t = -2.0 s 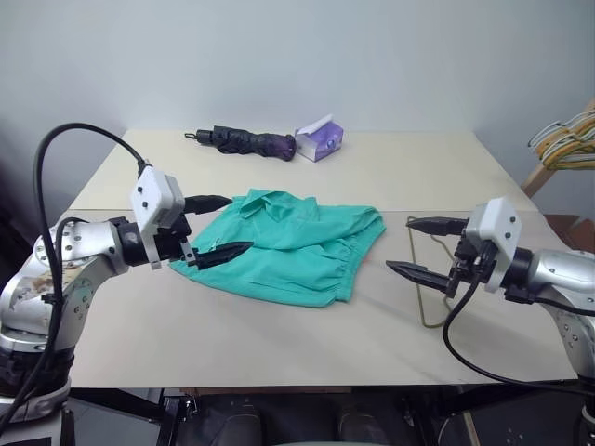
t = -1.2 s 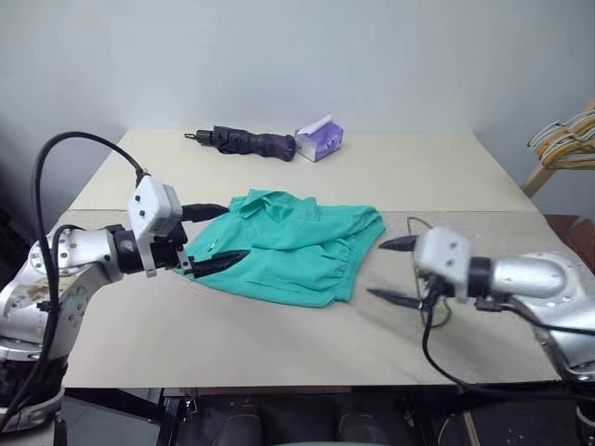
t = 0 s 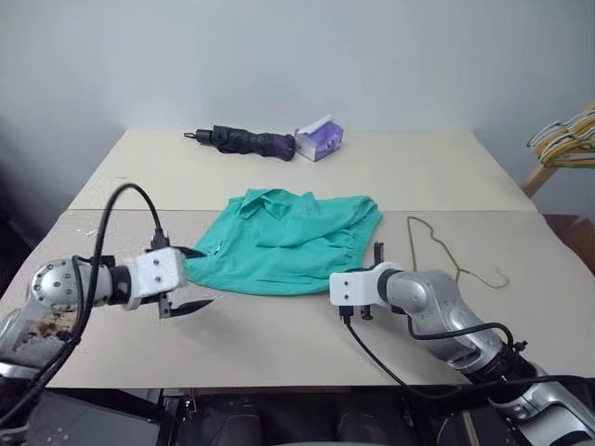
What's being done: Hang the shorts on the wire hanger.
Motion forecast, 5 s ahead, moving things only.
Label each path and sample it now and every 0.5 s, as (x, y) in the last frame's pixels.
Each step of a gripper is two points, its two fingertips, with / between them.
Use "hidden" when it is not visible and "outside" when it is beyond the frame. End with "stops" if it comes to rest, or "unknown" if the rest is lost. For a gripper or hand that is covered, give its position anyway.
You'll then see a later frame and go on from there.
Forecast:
teal shorts: (284, 243) (291, 245) (292, 245) (288, 261) (285, 220) (286, 137) (293, 183) (293, 249) (294, 278) (293, 286) (292, 294)
left gripper: (207, 255)/(214, 300) (206, 265)/(207, 278) (209, 261)/(209, 269) (199, 281)/(199, 285) (189, 212)/(189, 217) (195, 83)/(195, 89) (215, 182)/(216, 187) (206, 299)/(206, 305) (206, 338)/(205, 348) (211, 285)/(212, 318) (216, 232)/(218, 288)
right gripper: (340, 282)/(339, 287) (342, 283)/(341, 289) (342, 283)/(341, 289) (352, 289)/(352, 295) (372, 210)/(372, 216) (374, 103)/(374, 108) (377, 185)/(377, 190) (374, 270)/(376, 275) (385, 309)/(387, 318) (405, 291)/(402, 318) (425, 273)/(416, 318)

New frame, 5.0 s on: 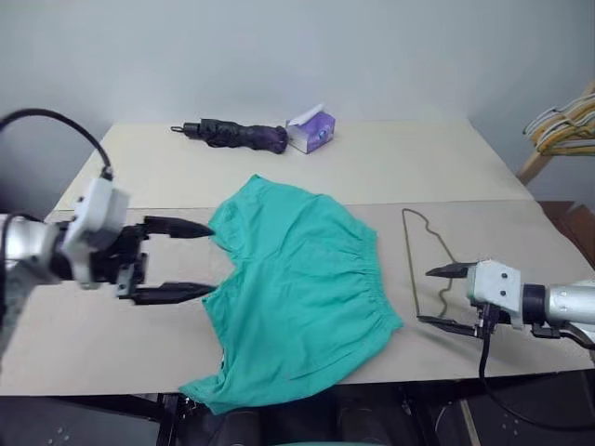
teal shorts: (292, 294) (292, 294) (292, 294) (292, 294) (292, 294) (273, 300) (258, 308) (258, 308) (258, 308) (266, 304) (273, 301)
olive green wire hanger: (438, 263) (435, 261) (436, 260) (482, 203) (386, 151) (363, 193) (351, 193) (340, 194) (319, 201) (319, 228) (321, 237)
left gripper: (216, 232)/(218, 288) (266, 226)/(273, 274) (265, 221)/(275, 268) (258, 195)/(276, 236) (251, 164)/(274, 198) (287, 191)/(300, 222) (297, 229)/(308, 258) (293, 236)/(296, 243) (268, 239)/(270, 244) (262, 251)/(263, 256) (262, 255)/(264, 261)
right gripper: (425, 273)/(416, 318) (435, 283)/(423, 297) (437, 284)/(433, 291) (458, 242)/(457, 246) (430, 173)/(429, 177) (415, 189)/(414, 193) (407, 183)/(406, 188) (401, 184)/(397, 199) (395, 185)/(384, 228) (378, 218)/(371, 259) (362, 244)/(359, 261)

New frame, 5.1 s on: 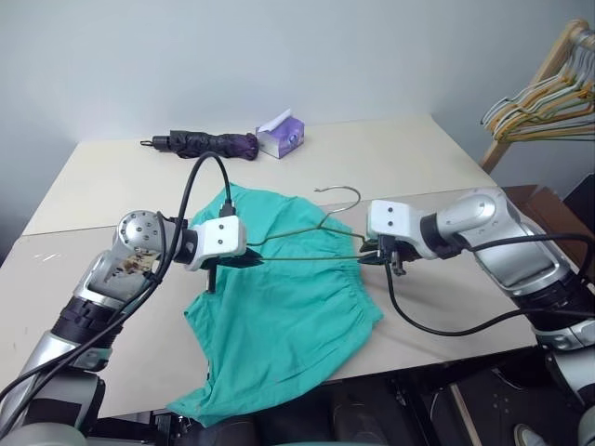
teal shorts: (274, 300) (274, 300) (274, 300) (277, 299) (283, 298) (288, 296) (294, 294) (294, 291) (284, 289) (279, 295) (275, 300)
olive green wire hanger: (321, 238) (327, 249) (384, 254) (423, 266) (431, 275) (422, 271) (401, 259) (390, 236) (349, 211) (331, 217) (315, 221)
left gripper: (262, 256)/(264, 262) (269, 256)/(269, 269) (258, 215)/(263, 252) (255, 204)/(262, 247) (254, 210)/(261, 252) (253, 216)/(261, 259) (252, 216)/(260, 260) (251, 200)/(260, 246) (249, 151)/(258, 203) (255, 183)/(262, 223) (259, 213)/(264, 238)
right gripper: (359, 249)/(357, 260) (364, 270)/(363, 275) (409, 301)/(408, 305) (428, 320)/(428, 324) (427, 327)/(427, 331) (424, 326)/(423, 329) (407, 304)/(406, 308) (403, 282)/(402, 286) (390, 251)/(389, 255) (377, 254)/(376, 259) (367, 255)/(365, 261)

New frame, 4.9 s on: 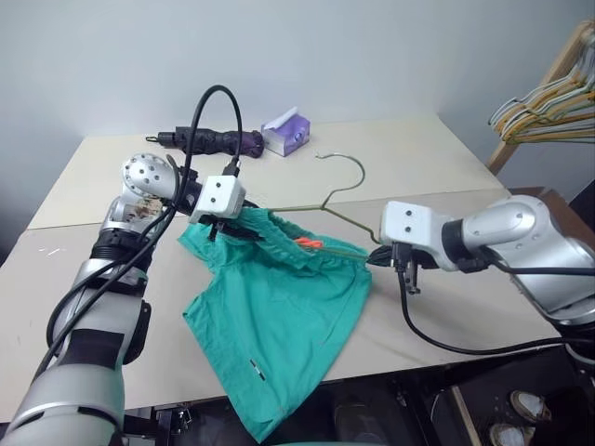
teal shorts: (275, 300) (274, 300) (271, 299) (268, 300) (266, 301) (272, 302) (278, 305) (281, 306) (286, 306) (293, 301) (300, 296)
olive green wire hanger: (316, 222) (311, 218) (303, 215) (305, 208) (306, 203) (289, 211) (284, 221) (277, 232) (276, 239) (284, 233) (293, 228)
left gripper: (259, 208)/(264, 239) (258, 231)/(262, 237) (249, 241)/(254, 245) (252, 238)/(256, 242) (254, 236)/(258, 240) (244, 241)/(249, 244) (235, 246)/(240, 248) (225, 249)/(230, 252) (223, 252)/(228, 255) (232, 249)/(237, 253) (241, 246)/(246, 250)
right gripper: (367, 257)/(365, 262) (368, 245)/(364, 256) (453, 187)/(421, 216) (388, 231)/(368, 249) (330, 269)/(326, 271) (354, 253)/(351, 256) (363, 254)/(360, 257) (364, 257)/(361, 261) (372, 251)/(366, 259) (383, 227)/(372, 248) (393, 203)/(378, 236)

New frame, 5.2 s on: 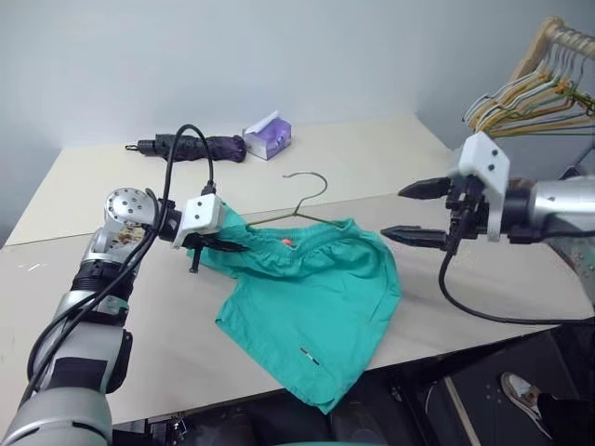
teal shorts: (303, 295) (311, 291) (316, 289) (326, 292) (369, 285) (452, 260) (512, 247) (519, 257) (515, 259) (511, 256) (507, 253)
olive green wire hanger: (297, 226) (303, 217) (309, 210) (352, 207) (437, 209) hidden hidden hidden hidden hidden hidden
left gripper: (244, 245)/(249, 249) (252, 239)/(257, 243) (258, 231)/(264, 237) (243, 167)/(258, 203) (290, 117)/(312, 156) (302, 100)/(326, 136) (302, 95)/(328, 130) (304, 96)/(329, 134) (300, 106)/(324, 144) (287, 129)/(310, 166) (274, 151)/(296, 189)
right gripper: (398, 193)/(380, 231) (375, 216)/(365, 236) (356, 241)/(352, 245) (380, 258)/(377, 263) (436, 262)/(434, 267) (523, 212)/(521, 217) (578, 175)/(576, 180) outside outside outside (591, 79)/(554, 83)

